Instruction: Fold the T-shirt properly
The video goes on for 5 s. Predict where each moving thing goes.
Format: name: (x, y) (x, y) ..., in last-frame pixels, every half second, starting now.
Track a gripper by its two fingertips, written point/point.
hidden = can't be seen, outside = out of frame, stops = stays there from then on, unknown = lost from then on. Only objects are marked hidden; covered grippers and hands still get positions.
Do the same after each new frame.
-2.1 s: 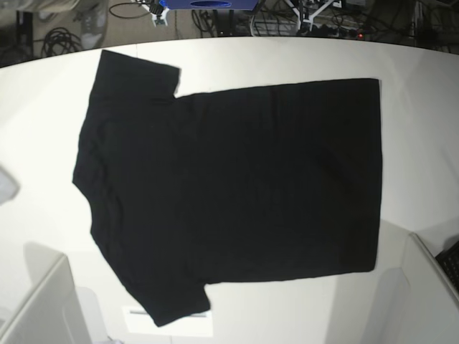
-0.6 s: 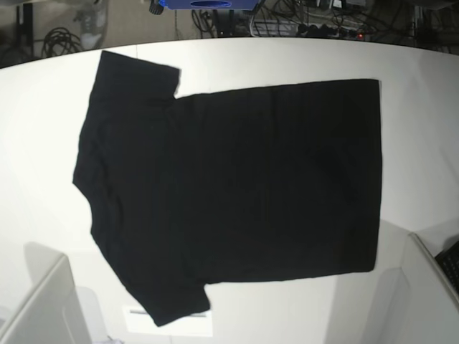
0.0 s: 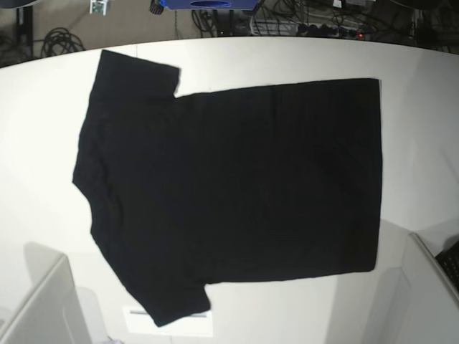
black T-shirt: (221, 183) (221, 183) (221, 183) (221, 183) (221, 183) (221, 183) (221, 183) (221, 183) (219, 176) (219, 165) (225, 151)
robot's left gripper: outside (350, 15)/(350, 15) (402, 55)/(394, 56) (425, 59)/(412, 62) (405, 64)/(382, 72) (406, 75)/(385, 84) (386, 75)/(365, 83) (390, 77)/(372, 90) (375, 89)/(361, 97) (377, 80)/(377, 81) (395, 77)/(394, 77)
robot's right gripper: outside (78, 46)/(78, 46) (105, 107)/(86, 103) (79, 113)/(62, 103) (94, 106)/(76, 100) (103, 106)/(86, 100) (107, 103)/(104, 102) (106, 100)/(105, 100) (106, 99)/(105, 99) (99, 75)/(98, 74) (104, 63)/(103, 63)

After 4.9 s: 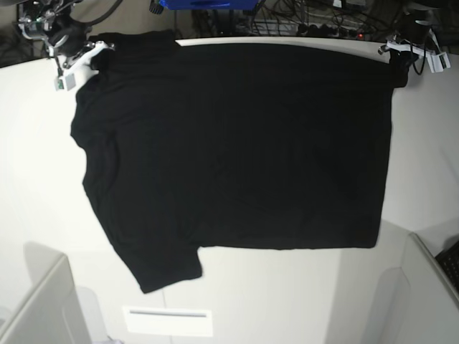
black T-shirt: (226, 150) (221, 155) (224, 171) (227, 184) (227, 187) (227, 188) (227, 188) (227, 188) (226, 185) (224, 182) (228, 164)
robot's left gripper: (397, 77)/(396, 77) (388, 99)/(388, 99) (388, 127)/(388, 127) (392, 136)/(391, 136) (390, 150)/(389, 150) (403, 154)/(388, 165) (413, 113)/(396, 130) (401, 117)/(388, 136) (391, 125)/(391, 126) (395, 126)/(395, 127) (393, 90)/(393, 91)
robot's right gripper: (101, 71)/(100, 70) (92, 86)/(91, 86) (93, 144)/(93, 144) (108, 175)/(108, 175) (113, 179)/(112, 179) (113, 187)/(98, 181) (93, 134)/(79, 126) (86, 120)/(81, 107) (83, 138)/(79, 123) (75, 124)/(75, 123) (78, 109)/(77, 108)

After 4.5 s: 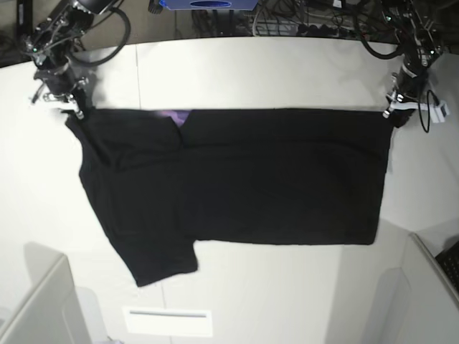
black T-shirt: (224, 182) (228, 164) (232, 147) (235, 132) stops
robot's left gripper: (395, 126)/(395, 127) (393, 90)/(393, 91) (404, 71)/(403, 72) (404, 72)/(403, 72) (435, 64)/(418, 82) (456, 91)/(437, 109) (447, 92)/(427, 109) (449, 91)/(429, 108) (449, 90)/(429, 108) outside/(433, 149) (429, 181)/(402, 191)
robot's right gripper: (75, 124)/(75, 123) (78, 109)/(77, 108) (82, 76)/(82, 75) (82, 72)/(81, 71) (72, 71)/(65, 59) (60, 164)/(51, 153) (124, 240)/(109, 229) (141, 244)/(121, 236) (146, 240)/(135, 237) (141, 240)/(140, 240) (141, 244)/(140, 244)

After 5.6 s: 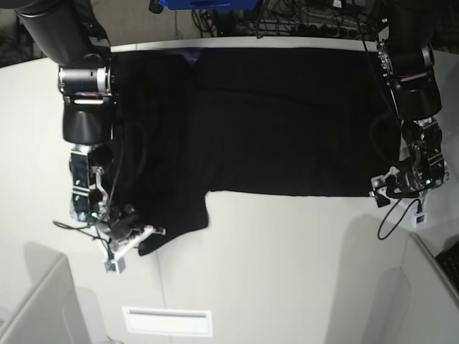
black T-shirt: (237, 130) (237, 130) (237, 129) (236, 123) (237, 109) (237, 101) (238, 97) (240, 94) stops
robot's left gripper: (404, 191)/(377, 200) (396, 195)/(383, 199) (379, 191)/(378, 191) (389, 172)/(388, 172) (386, 137)/(385, 137) (393, 115)/(392, 115) (391, 115)/(390, 115) (397, 101)/(396, 100) (397, 93)/(396, 93) (393, 84)/(392, 84) (393, 83)/(392, 82)
robot's right gripper: (141, 249)/(140, 249) (141, 248)/(140, 248) (138, 241)/(137, 241) (114, 221)/(113, 221) (99, 187)/(98, 187) (98, 145)/(97, 145) (85, 130)/(84, 130) (88, 107)/(88, 106) (89, 96)/(89, 96) (92, 89)/(92, 89) (93, 85)/(93, 85)

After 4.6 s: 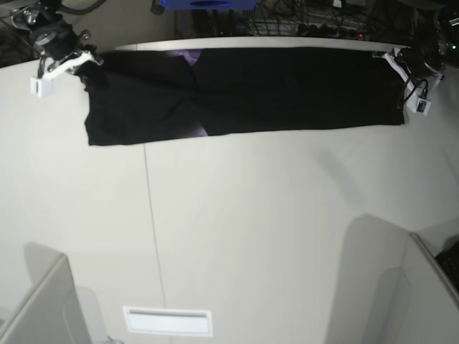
black T-shirt: (240, 92) (240, 92) (240, 92) (240, 92) (234, 107) (229, 118) (229, 118) (229, 118) (226, 120) (223, 122) (219, 122)
robot's left gripper: (385, 82)/(384, 82) (393, 83)/(392, 83) (403, 94)/(385, 87) (389, 100)/(388, 100) (365, 110)/(365, 110) (390, 142)/(390, 142) (412, 119)/(386, 125) (391, 122)/(375, 126) (407, 138)/(405, 139) (333, 133)/(331, 133) (280, 139)/(277, 138)
robot's right gripper: (92, 89)/(92, 88) (93, 86)/(93, 85) (96, 85)/(87, 81) (111, 120)/(111, 120) (111, 133)/(111, 133) (103, 147)/(103, 147) (103, 143)/(103, 143) (104, 134)/(104, 134) (106, 137)/(106, 137) stops

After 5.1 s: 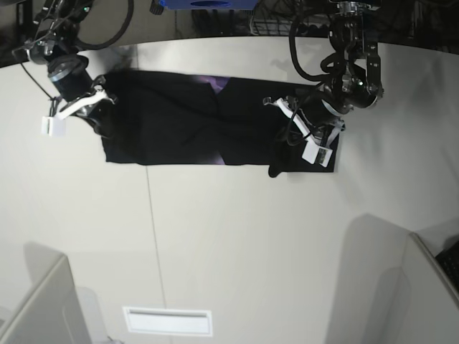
black T-shirt: (218, 122) (217, 122) (217, 122) (217, 122) (217, 122) (217, 122) (217, 122) (217, 122) (197, 129) (190, 136) (203, 138)
robot's left gripper: (276, 139)/(274, 138) (270, 134)/(268, 133) (269, 131)/(266, 130) (269, 136)/(263, 133) (275, 143)/(258, 136) (396, 129)/(396, 129) (376, 117)/(376, 117) (347, 130)/(346, 130) (300, 141)/(300, 141) (265, 144)/(265, 144) (261, 141)/(261, 141)
robot's right gripper: (105, 140)/(105, 140) (105, 140)/(105, 140) (106, 140)/(105, 140) (105, 140)/(105, 140) (95, 140)/(95, 140) (99, 137)/(79, 120) (122, 132)/(104, 117) (131, 125)/(117, 116) (118, 125)/(117, 124) (114, 153)/(113, 153) (179, 155)/(177, 155)

